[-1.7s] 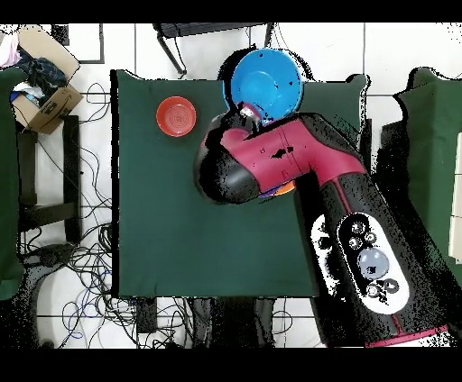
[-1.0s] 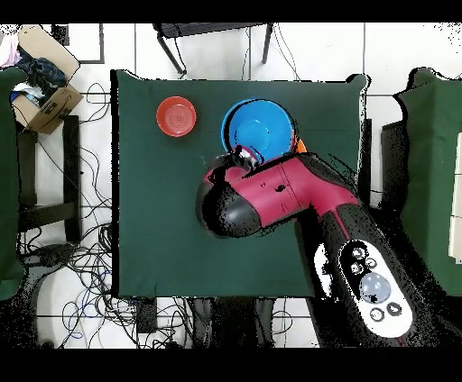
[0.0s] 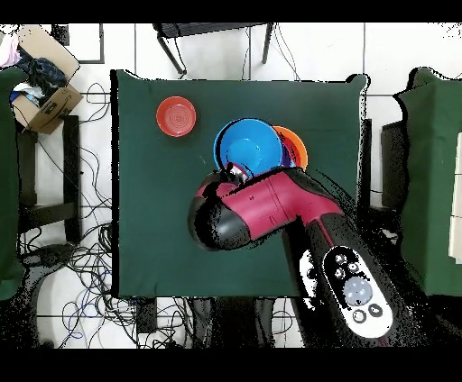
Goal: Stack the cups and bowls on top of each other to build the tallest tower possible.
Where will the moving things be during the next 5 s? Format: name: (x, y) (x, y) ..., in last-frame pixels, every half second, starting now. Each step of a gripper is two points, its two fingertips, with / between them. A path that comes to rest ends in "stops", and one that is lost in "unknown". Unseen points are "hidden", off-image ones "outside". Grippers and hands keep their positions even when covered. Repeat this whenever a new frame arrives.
blue bowl: (248, 151) (248, 155) (249, 158) (249, 160) (251, 155) (245, 145) (248, 143) (250, 142) (252, 145) (254, 148) (246, 157)
gripper: (227, 169)/(227, 169) (223, 173)/(223, 173) (232, 179)/(232, 179) (237, 183)/(237, 183) (236, 175)/(237, 175) (239, 170)/(251, 161) (242, 168)/(255, 160) (241, 167)/(254, 158) (244, 171)/(258, 162) (246, 175)/(259, 166) (243, 184)/(255, 175)

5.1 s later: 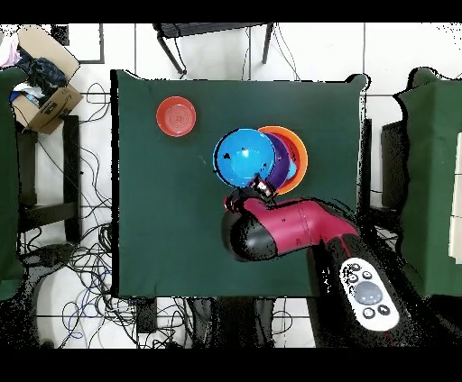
blue bowl: (244, 159) (244, 164) (244, 167) (248, 165) (254, 160) (253, 159) (245, 159) stops
gripper: (242, 185)/(254, 176) (235, 191)/(246, 182) (242, 195)/(253, 186) (249, 191)/(261, 182) (255, 186)/(267, 178) (254, 185)/(266, 176) (246, 185)/(257, 176) (236, 190)/(245, 180) (236, 190)/(245, 180) (238, 189)/(247, 178) (234, 186)/(243, 175)

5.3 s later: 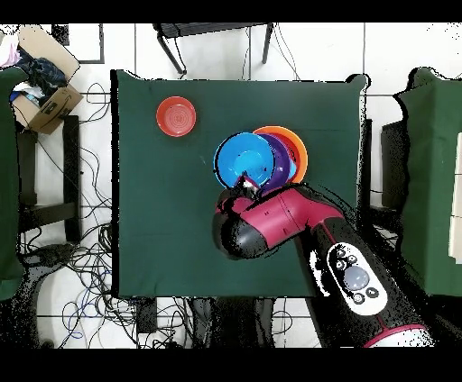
gripper: (232, 187)/(241, 176) (234, 190)/(243, 178) (233, 191)/(243, 180) (232, 198)/(242, 187) (227, 204)/(237, 192) (217, 200)/(227, 187) (210, 174)/(220, 162) (193, 143)/(207, 134) (210, 116)/(226, 114) (232, 108)/(247, 107) (215, 96)/(230, 96)

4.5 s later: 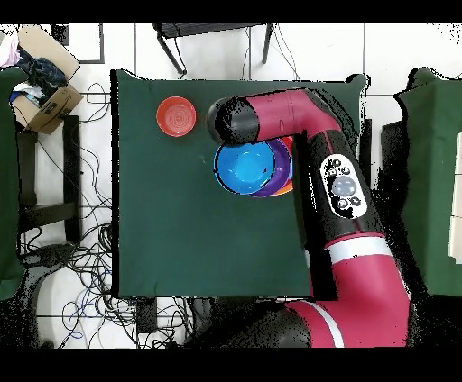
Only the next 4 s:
gripper: (231, 108)/(246, 107) (216, 97)/(231, 96) (177, 91)/(192, 90) (180, 98)/(195, 97) (199, 105)/(213, 104) (202, 106)/(216, 106) (201, 105)/(214, 105) (198, 106)/(212, 107) (195, 112)/(208, 113)

